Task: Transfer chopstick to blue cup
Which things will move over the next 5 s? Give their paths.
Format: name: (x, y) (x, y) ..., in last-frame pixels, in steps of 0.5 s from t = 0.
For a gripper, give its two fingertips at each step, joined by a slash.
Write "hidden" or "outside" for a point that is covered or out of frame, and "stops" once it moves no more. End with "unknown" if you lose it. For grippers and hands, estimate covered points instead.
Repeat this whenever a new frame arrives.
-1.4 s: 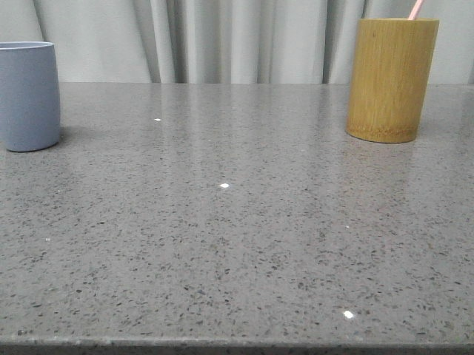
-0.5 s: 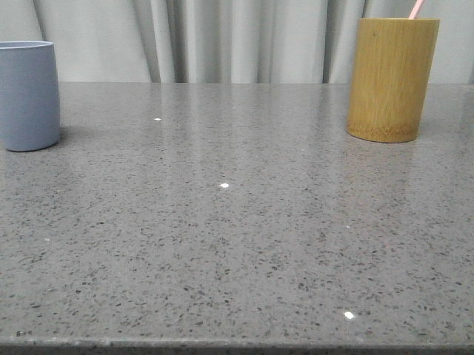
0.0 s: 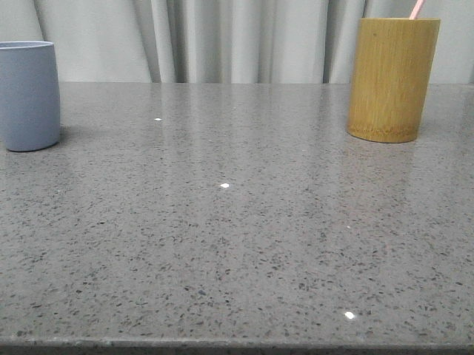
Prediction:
blue cup: (23, 96) (23, 96) (23, 96) (23, 96) (23, 96) (23, 96) (23, 96) (27, 94) (68, 63) (147, 52) (193, 74)
black gripper: outside outside outside outside outside outside (0, 65)/(24, 59) (0, 65)/(9, 61) (25, 34)/(31, 31) (100, 24)/(110, 20) (153, 48)/(163, 45)

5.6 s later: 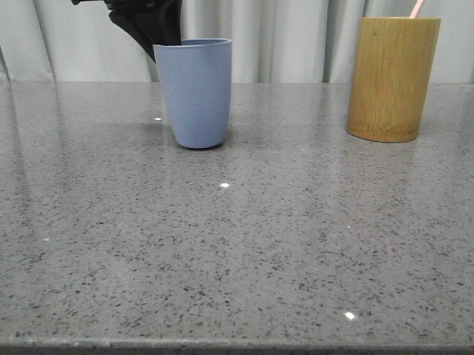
black gripper: (159, 65)/(170, 64) (157, 66)/(169, 64) (139, 63)/(187, 61) outside outside outside outside outside outside outside outside

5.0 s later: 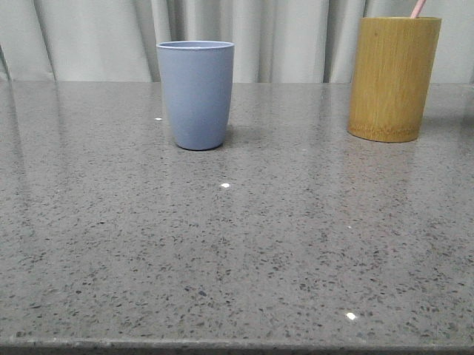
pink chopstick: (408, 27) (408, 27) (408, 27) (418, 20) (398, 6) hidden (213, 14) (203, 26) (216, 36) stops

